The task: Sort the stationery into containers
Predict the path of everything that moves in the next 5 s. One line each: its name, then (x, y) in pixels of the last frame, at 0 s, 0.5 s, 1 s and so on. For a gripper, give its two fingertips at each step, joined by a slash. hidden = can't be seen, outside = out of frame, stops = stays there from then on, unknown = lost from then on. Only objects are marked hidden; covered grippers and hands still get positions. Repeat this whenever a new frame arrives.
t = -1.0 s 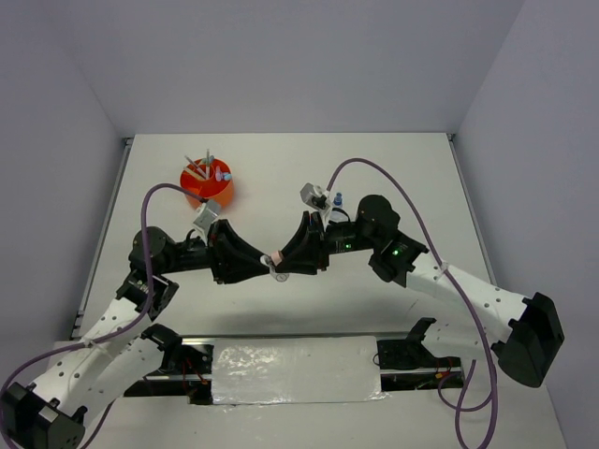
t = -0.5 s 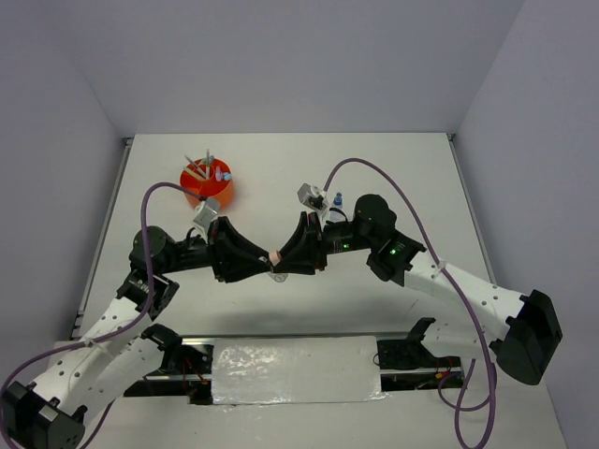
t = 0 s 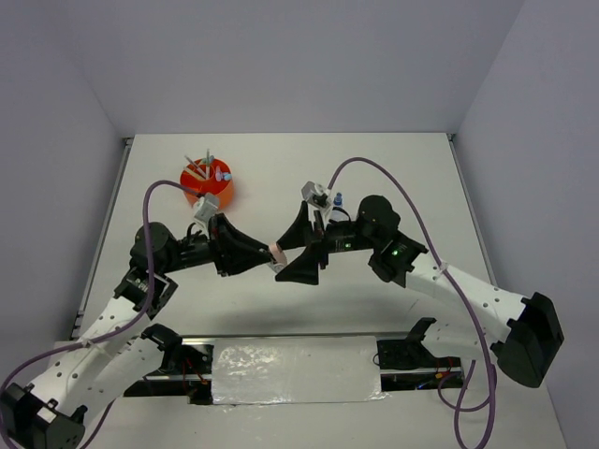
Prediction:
small pink and white stapler: (277, 257) hidden hidden hidden hidden hidden hidden hidden (192, 187) stops
robot's left gripper: (268, 248)/(270, 255) (203, 208)/(213, 204) (150, 193)/(157, 184) (166, 184)/(172, 176) (172, 189)/(178, 181) (173, 187)/(178, 179) (177, 185)/(183, 177) (175, 193)/(187, 176) (163, 179)/(185, 156) (189, 224)/(221, 223) (174, 231)/(207, 228)
robot's right gripper: (275, 274)/(273, 246) (332, 215)/(357, 206) (335, 229)/(361, 221) (329, 237)/(354, 227) (324, 242)/(348, 230) (320, 243)/(343, 230) (318, 246)/(340, 233) (318, 246)/(340, 233) (319, 243)/(343, 233) (345, 232)/(376, 228) (333, 202)/(355, 196)

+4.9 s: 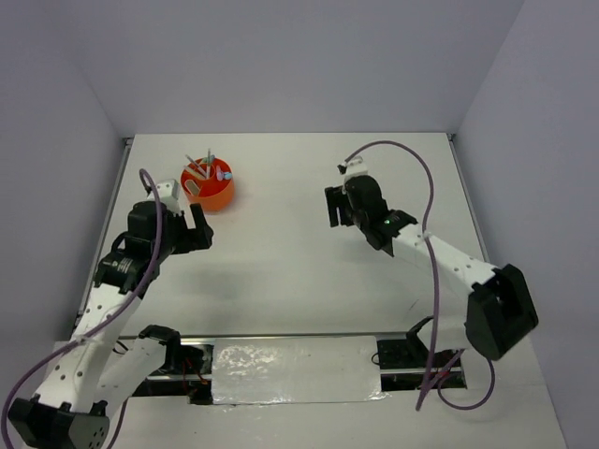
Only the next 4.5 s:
clear bottle with blue cap: hidden (337, 208) (303, 206) (242, 194) (214, 183) (213, 181) (214, 183) hidden (206, 185) (206, 185)
robot's left gripper: (179, 234)/(211, 230) (174, 230)/(207, 227) (163, 231)/(197, 225) (122, 243)/(156, 225) (129, 241)/(162, 224) (130, 238)/(164, 222) (129, 238)/(162, 222) (130, 238)/(163, 222) (121, 243)/(155, 225) (109, 246)/(144, 229)
robot's right gripper: (332, 210)/(356, 204) (332, 201)/(343, 198) (316, 201)/(323, 200) (233, 179)/(239, 177) (211, 171)/(217, 168) (213, 175)/(219, 172) (212, 175)/(218, 171) (199, 182)/(223, 166) (288, 181)/(322, 167) (410, 227)/(444, 221)

